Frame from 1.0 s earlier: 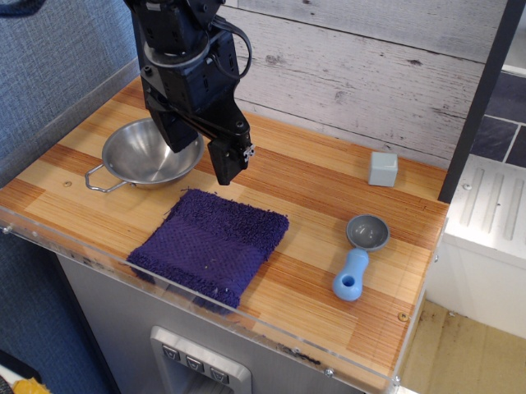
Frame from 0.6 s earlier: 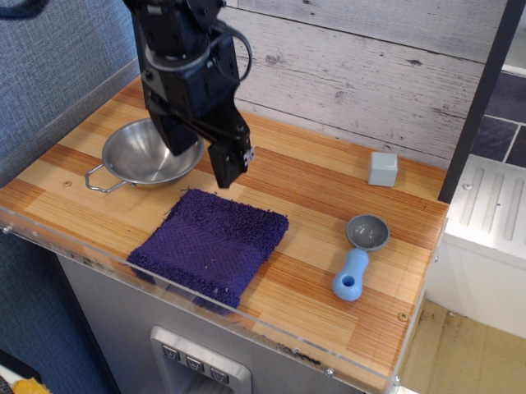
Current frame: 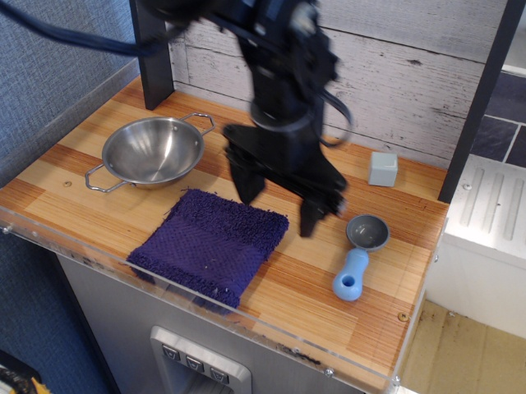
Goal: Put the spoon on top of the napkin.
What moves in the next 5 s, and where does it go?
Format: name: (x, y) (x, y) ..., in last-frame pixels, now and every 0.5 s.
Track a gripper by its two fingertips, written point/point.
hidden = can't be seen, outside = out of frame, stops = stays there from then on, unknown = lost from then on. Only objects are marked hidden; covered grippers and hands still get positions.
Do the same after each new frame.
blue-handled gray spoon: (361, 256) (361, 256) (361, 256) (360, 256) (361, 257) (312, 235) (264, 213) (236, 233) (209, 253) (216, 242) (220, 241)
purple cloth napkin: (210, 247) (210, 247) (210, 247) (210, 247) (210, 247) (210, 247) (210, 247) (210, 244) (211, 241) (218, 228) (222, 225)
black robot gripper: (247, 203)/(307, 236) (299, 234)/(359, 270) (316, 258)/(372, 294) (328, 267)/(366, 293) (335, 271)/(362, 291) (287, 250)/(316, 268) (239, 229)/(270, 245) (211, 251)/(244, 265) (183, 273)/(217, 285) (183, 258)/(225, 271) (174, 251)/(231, 266)

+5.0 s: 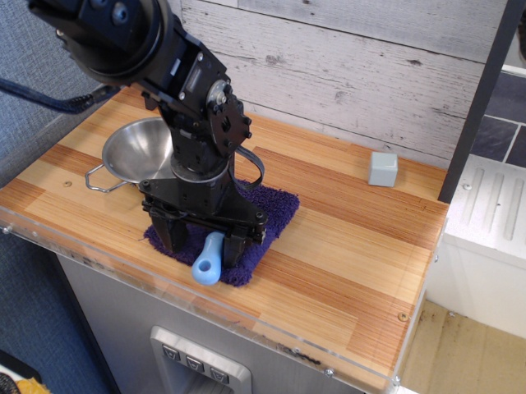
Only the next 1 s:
black robot gripper: (174, 251)/(231, 266) (189, 214)/(252, 235) (203, 181)/(266, 209)

